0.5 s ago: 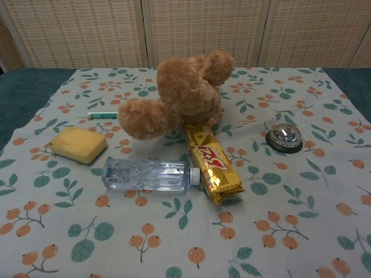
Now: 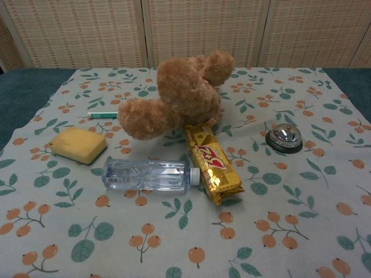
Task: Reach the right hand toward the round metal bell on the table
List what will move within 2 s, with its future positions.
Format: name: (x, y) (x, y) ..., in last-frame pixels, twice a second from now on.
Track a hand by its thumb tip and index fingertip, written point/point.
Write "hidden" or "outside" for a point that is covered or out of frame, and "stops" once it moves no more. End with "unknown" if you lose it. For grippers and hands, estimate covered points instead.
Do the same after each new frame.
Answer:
right robot hand: outside (312, 122)/(277, 105) (282, 123)/(251, 109) (270, 136)/(244, 120) (300, 113)/(266, 95)

